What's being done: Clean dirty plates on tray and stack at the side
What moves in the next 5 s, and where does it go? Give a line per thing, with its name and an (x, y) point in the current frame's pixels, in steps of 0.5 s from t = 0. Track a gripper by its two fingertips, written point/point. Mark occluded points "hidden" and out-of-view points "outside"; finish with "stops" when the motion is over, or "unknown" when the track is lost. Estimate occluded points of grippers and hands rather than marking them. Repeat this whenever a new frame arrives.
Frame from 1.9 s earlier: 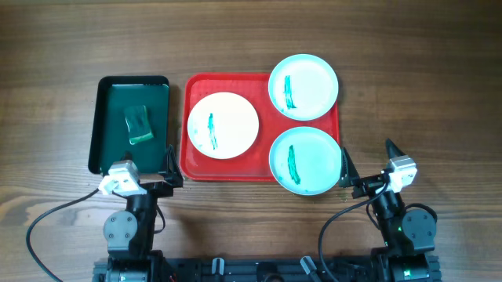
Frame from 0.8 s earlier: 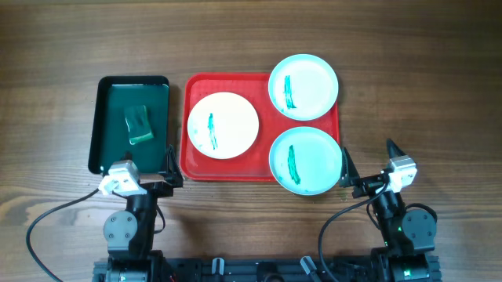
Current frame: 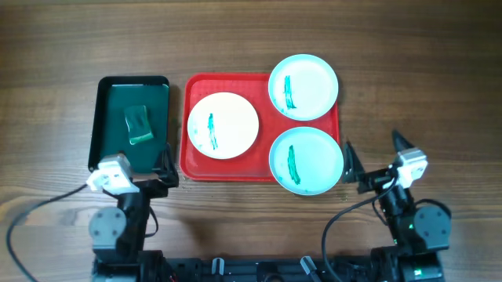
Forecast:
green sponge: (139, 125) (139, 125) (139, 125) (139, 125) (139, 125) (139, 125) (139, 125) (152, 107) (208, 110) (212, 110) (206, 116)
robot's left gripper: (124, 150)/(163, 143) (116, 127)/(159, 112) (121, 119)/(160, 102) (93, 130)/(129, 106) (109, 128)/(132, 113) (132, 122)/(147, 116) (139, 124)/(140, 124) (145, 103)/(145, 103) (208, 107)/(208, 107) (216, 111)/(216, 111) (206, 122)/(206, 122)
robot's right gripper: (348, 141)/(391, 130) (333, 76)/(374, 68) (272, 90)/(297, 88) (254, 105)/(264, 105) (256, 117)/(256, 117) (256, 117)/(256, 117) (255, 116)/(256, 116) (252, 117)/(253, 117) (257, 116)/(258, 116) (256, 117)/(257, 117) (251, 121)/(252, 121)

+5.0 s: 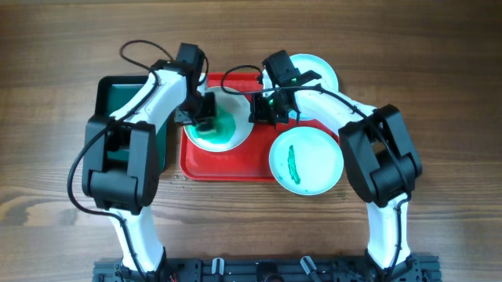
green sponge: (206, 116) (210, 99) (217, 108) (224, 116) (231, 125) (183, 105) (143, 96) (133, 100) (133, 99) (152, 94) (185, 96)
white plate: (219, 119) (220, 112) (218, 118) (216, 123) (214, 129) (222, 127) (235, 116) (244, 94) (241, 92) (237, 106) (236, 118)
robot's left gripper: (206, 122)/(206, 122) (211, 98)/(211, 98) (225, 127)/(225, 127) (213, 96)/(213, 96) (226, 133)/(226, 133) (185, 102)/(185, 102) (139, 93)/(139, 93) (129, 93)/(129, 93) (130, 93)/(131, 93) (136, 92)/(136, 92) (198, 83)/(198, 82)
robot's right gripper: (251, 121)/(252, 121) (252, 120)/(253, 120) (248, 123)/(249, 123) (250, 122)/(250, 122) (247, 125)/(247, 125) (246, 125)/(246, 125) (277, 104)/(278, 104) (270, 90)/(270, 90) (266, 86)/(267, 86) (252, 107)/(252, 107) (268, 121)/(269, 121)

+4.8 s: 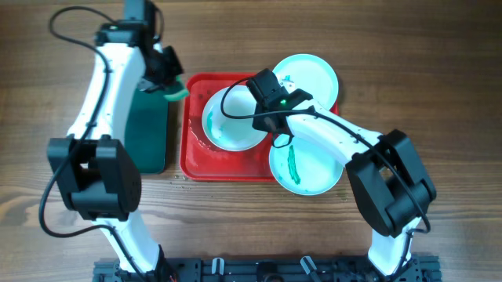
green sponge: (173, 88) (207, 113) (235, 124) (196, 113) (150, 105) (140, 106) stops
white plate: (235, 118) (236, 118) (235, 117) (238, 106) (243, 94) (263, 76) (308, 76) (354, 76) (374, 97) (379, 114) (380, 114)
robot's left gripper: (172, 80)/(172, 80) (213, 113)/(213, 113) (239, 124)/(239, 124) (187, 102)/(187, 102) (127, 91)/(127, 91) (134, 97)/(134, 97) stops
robot's right gripper: (270, 121)/(271, 121) (268, 121)/(268, 121) (269, 120)/(269, 120) (266, 122)/(266, 122) (271, 94)/(272, 93) (271, 75)/(271, 75) (262, 93)/(262, 92) (347, 81)/(347, 81) (414, 124)/(416, 125) (363, 135)/(376, 142) (335, 163)/(342, 165)

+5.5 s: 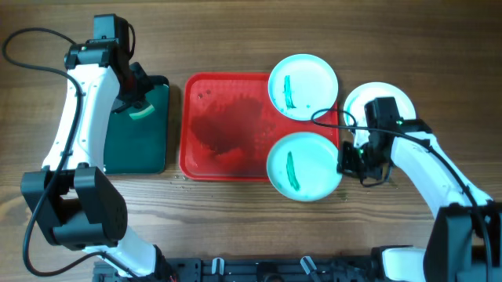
green sponge: (140, 107) (141, 105) (157, 98) (187, 95) (203, 114) (217, 142) (224, 121) (235, 120) (230, 121) (222, 124) (225, 129)
mint green plate: (304, 166) (259, 145) (232, 132) (230, 131) (227, 132) (227, 134) (228, 125) (227, 127) (225, 130) stops
robot's left gripper: (134, 98)/(134, 98) (134, 98)/(134, 98) (151, 88)/(151, 88) (186, 89)/(186, 89) (210, 115)/(210, 115) (221, 147)/(221, 147) (230, 116)/(230, 116) (217, 134)/(217, 134) (230, 113)/(230, 113) (214, 145)/(214, 145) (239, 115)/(239, 115)
robot's right gripper: (339, 171)/(339, 171) (272, 131)/(272, 131) (262, 112)/(272, 113) (261, 130)/(262, 130) (259, 130)/(260, 130) stops

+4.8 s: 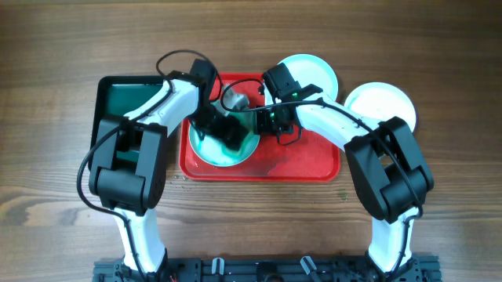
green sponge: (238, 135) (204, 121) (183, 104) (179, 96) stops
mint green plate: (224, 132) (224, 132) (238, 123) (251, 108) (258, 98) (257, 125) (289, 123) (382, 100) (378, 114) stops
robot's left gripper: (237, 141)/(237, 141) (203, 112)/(203, 112) (174, 92)/(174, 92) (175, 86)/(175, 86) (178, 87)/(178, 87) stops
robot's right gripper: (257, 130)/(257, 130) (257, 128)/(258, 128) (271, 122)/(271, 122) (280, 106)/(281, 106) (280, 98)/(281, 98) (271, 111)/(271, 111) (324, 106)/(324, 106) (426, 115)/(427, 115) (382, 104)/(401, 114) (323, 98)/(333, 101) (329, 104)/(336, 106)

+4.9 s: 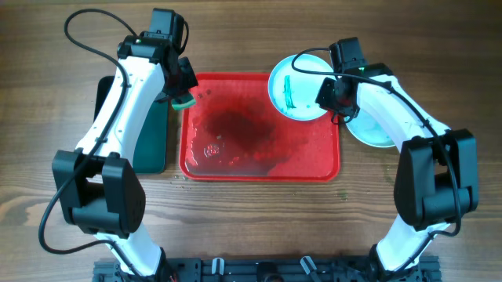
green sponge: (181, 96) (181, 96) (181, 96) (181, 96) (184, 94) (200, 100) (223, 120) (233, 130) (238, 127) (237, 123) (217, 117)
light blue plate: (303, 87) (303, 89) (273, 123) (265, 123) (252, 120) (238, 115) (236, 118) (236, 121) (234, 124) (233, 126) (233, 128)
robot's left gripper: (178, 89)/(178, 89) (178, 88)/(179, 88) (178, 88)/(179, 88) (178, 88)/(179, 88) (179, 87)/(179, 87) (206, 98)/(206, 98) (217, 112)/(217, 112) (238, 127)/(238, 127) (208, 110)/(208, 110) (242, 113)/(242, 113) (218, 128)/(218, 128)
robot's right gripper: (328, 103)/(335, 106) (332, 107)/(335, 108) (307, 130)/(307, 130) (285, 106)/(298, 105) (281, 117)/(281, 117) (271, 118)/(271, 118) (268, 118)/(268, 118) (268, 118)/(268, 118) (264, 119)/(264, 119) stops

